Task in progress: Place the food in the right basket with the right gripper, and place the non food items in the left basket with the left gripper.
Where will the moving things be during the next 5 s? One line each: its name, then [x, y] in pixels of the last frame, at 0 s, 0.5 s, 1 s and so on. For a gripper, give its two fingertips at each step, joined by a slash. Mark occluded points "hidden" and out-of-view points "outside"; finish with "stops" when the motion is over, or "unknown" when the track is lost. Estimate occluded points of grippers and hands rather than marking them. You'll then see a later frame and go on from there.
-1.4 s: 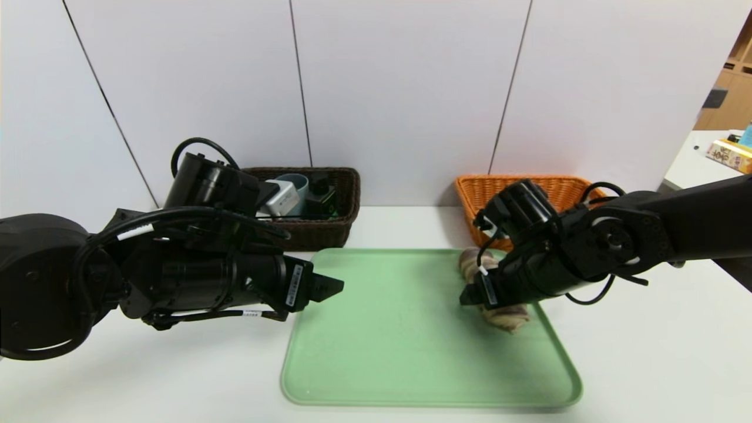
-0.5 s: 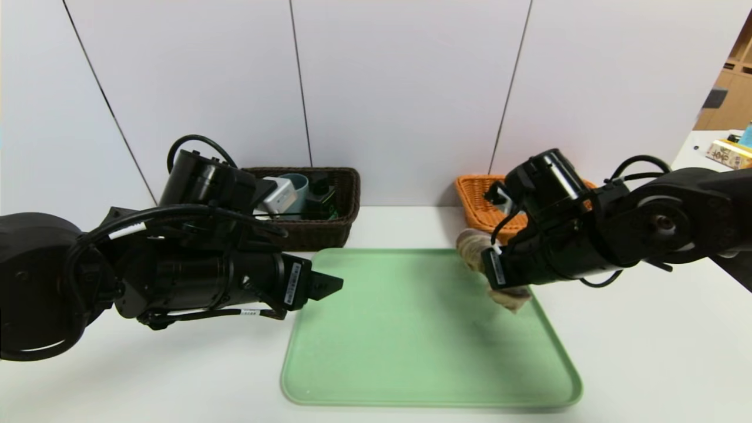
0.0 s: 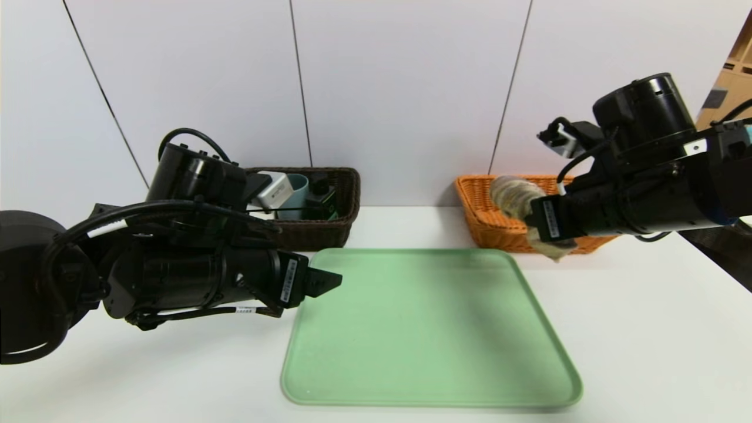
twisted bread loaf: [531, 216] [536, 204] [541, 192] [542, 182] [530, 194] [522, 202] [517, 207] stops
robot's right gripper: [529, 225]/[534, 224] [584, 206]/[589, 204] [574, 188]/[577, 184] [570, 184]/[571, 179] [557, 193]/[557, 189] [542, 204]/[543, 189] [538, 212]/[541, 179] [538, 219]/[544, 181] [528, 215]/[544, 178] [518, 211]/[541, 177] [519, 200]/[546, 166]

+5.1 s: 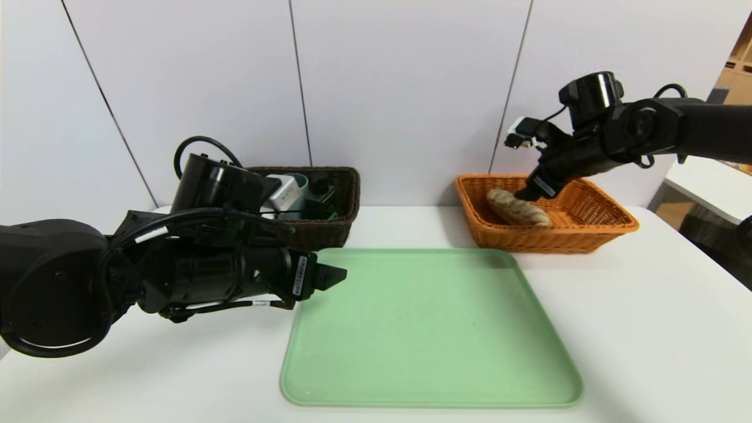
robot's left gripper: [290, 259]/[343, 272] [285, 254]/[339, 267] [277, 249]/[332, 262] [232, 238]/[294, 250] [140, 247]/[214, 259] [43, 293]/[128, 304] outside/[67, 353] outside/[23, 407] outside outside outside
robot's right gripper: [521, 196]/[549, 161] [530, 187]/[561, 152] [542, 181]/[581, 152] [578, 208]/[632, 189] [679, 251]/[751, 232] outside outside outside outside outside outside

